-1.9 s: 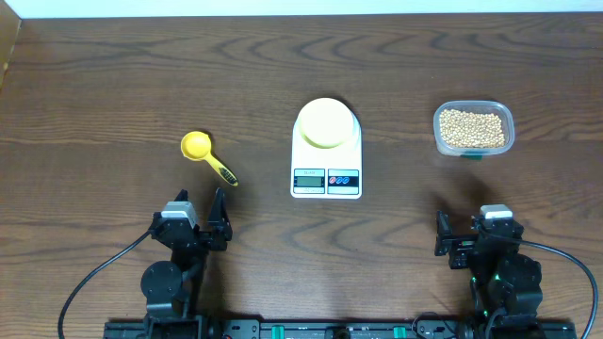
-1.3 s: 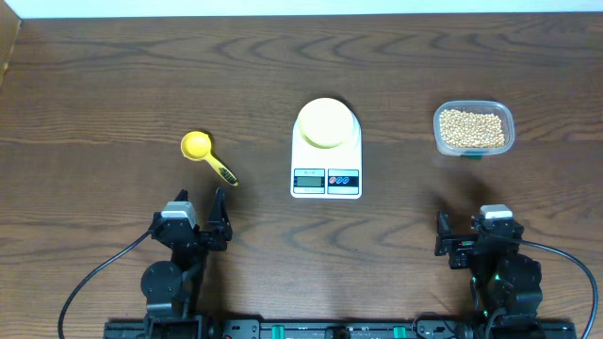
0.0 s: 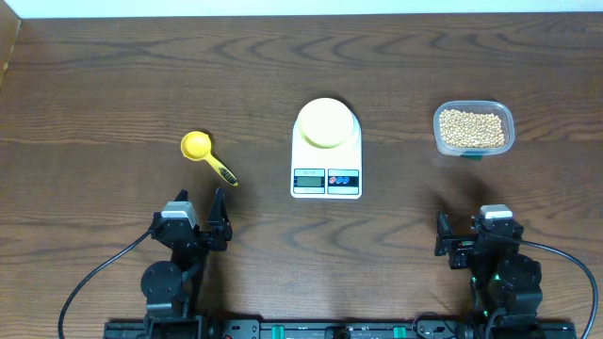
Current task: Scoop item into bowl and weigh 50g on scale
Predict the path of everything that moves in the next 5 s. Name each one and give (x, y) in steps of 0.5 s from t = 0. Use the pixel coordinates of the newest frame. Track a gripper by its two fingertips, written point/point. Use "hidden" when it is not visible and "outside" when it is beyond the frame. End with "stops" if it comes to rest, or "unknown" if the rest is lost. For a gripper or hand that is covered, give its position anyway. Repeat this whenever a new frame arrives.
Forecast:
robot's left gripper: (187, 191)/(219, 191) (187, 191)/(219, 191) (198, 190)/(230, 194) (163, 117)/(203, 120) (158, 110)/(196, 110) (155, 133)/(185, 126) (164, 141)/(192, 136) (160, 138)/(188, 135) (165, 149)/(192, 148) (173, 144)/(182, 144) (177, 144)/(178, 144)
robot's right gripper: (439, 213)/(490, 208) (439, 213)/(490, 208) (440, 209)/(491, 204) (481, 173)/(551, 167) (444, 116)/(501, 109) (384, 124)/(420, 118) (351, 146)/(385, 133) (349, 149)/(384, 135) (350, 154)/(386, 141) stops

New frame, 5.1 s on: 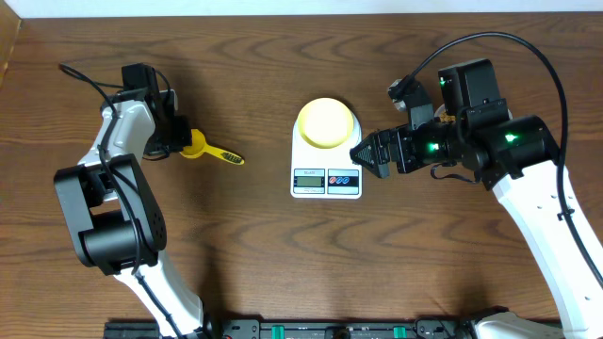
yellow measuring scoop: (205, 148) (216, 148) (222, 122) (252, 116) (281, 114) (310, 111) (329, 110) (333, 108) (364, 100) (434, 82) (478, 73)
robot's left gripper: (177, 144)/(178, 144) (187, 148)/(188, 147) (178, 122)/(179, 121) (254, 113)/(255, 112) (298, 106)/(299, 105) (299, 106)/(300, 105) (299, 106)/(300, 106) (298, 104)/(302, 104) (291, 110)/(306, 110) (319, 175)/(335, 183) (338, 175)/(356, 185)
robot's right gripper: (352, 154)/(389, 143) (352, 150)/(389, 137) (352, 148)/(389, 135) (346, 139)/(380, 124) (335, 139)/(354, 132) (339, 134)/(346, 131) (348, 125)/(352, 124) (350, 124)/(350, 124) (364, 119)/(364, 119) (443, 83)/(443, 83) (481, 97)/(481, 97)

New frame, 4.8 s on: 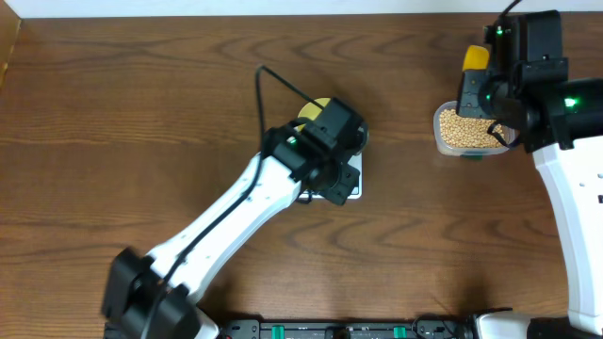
yellow measuring scoop: (477, 71) (481, 77) (483, 81) (480, 81) (482, 79) (482, 78) (482, 77) (488, 81) (494, 85) (499, 90) (502, 96)
robot's left gripper: (333, 179)/(348, 187) (339, 180)/(356, 190) (335, 184)/(351, 194) (332, 182)/(348, 193) (334, 180)/(349, 191) (334, 180)/(351, 192) (334, 180)/(351, 193) (333, 174)/(355, 190) (302, 164)/(329, 178) (281, 148)/(311, 159) (274, 167)/(304, 179)
robot's right gripper: (476, 91)/(476, 91) (481, 102)/(481, 102) (481, 103)/(481, 103) (479, 103)/(479, 103) (482, 101)/(482, 101) (482, 101)/(482, 101) (482, 100)/(482, 100) (481, 99)/(481, 99) (491, 109)/(491, 109) (496, 111)/(496, 111) (492, 120)/(492, 120)

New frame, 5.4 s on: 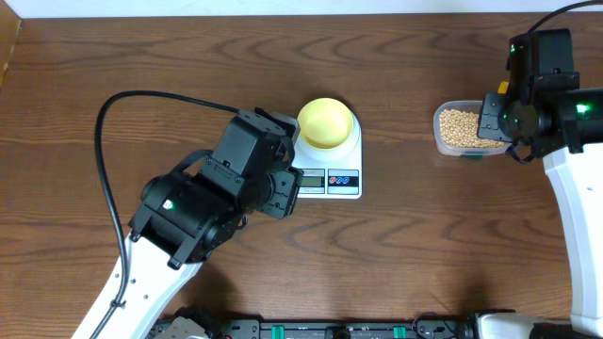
yellow measuring scoop: (505, 101) hidden hidden (491, 134) hidden (480, 136) (478, 136) (480, 135) (482, 133) stops
robot's left gripper: (264, 166)/(297, 179) (262, 167)/(312, 188) stops
robot's right gripper: (502, 120)/(502, 120) (499, 134)/(499, 134) (490, 140)/(490, 140) (488, 139)/(488, 139) (475, 148)/(475, 148) (472, 154)/(472, 154) (468, 158)/(468, 158) (477, 157)/(477, 157) (487, 154)/(487, 154) (484, 150)/(484, 150) (483, 149)/(483, 149)

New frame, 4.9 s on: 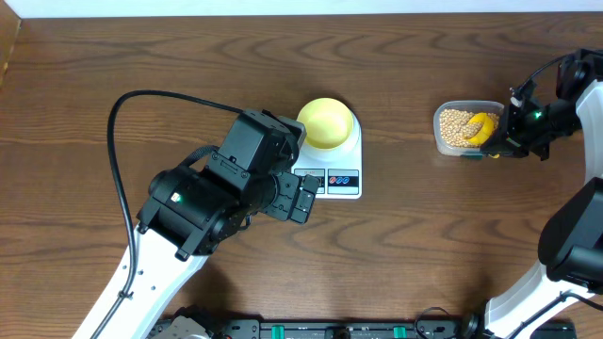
robot's left gripper: (261, 168)/(312, 189) (261, 168)/(312, 189) (261, 168)/(312, 189) (260, 167)/(311, 188) (260, 160)/(312, 181) (298, 175)/(342, 195) (331, 186)/(368, 212) (340, 178)/(374, 205) (337, 183)/(369, 211) (336, 186)/(367, 213) (334, 179)/(366, 207)

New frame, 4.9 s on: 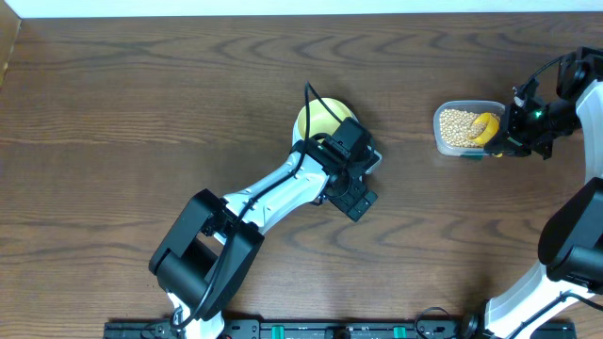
robot's left gripper: (334, 181)/(366, 208) (335, 177)/(366, 204) (334, 177)/(366, 205) (333, 179)/(365, 206) (335, 180)/(366, 208) (335, 180)/(366, 208) (335, 180)/(366, 208) (335, 181)/(366, 208) (332, 167)/(367, 196) (301, 177)/(340, 207) (273, 170)/(317, 192)

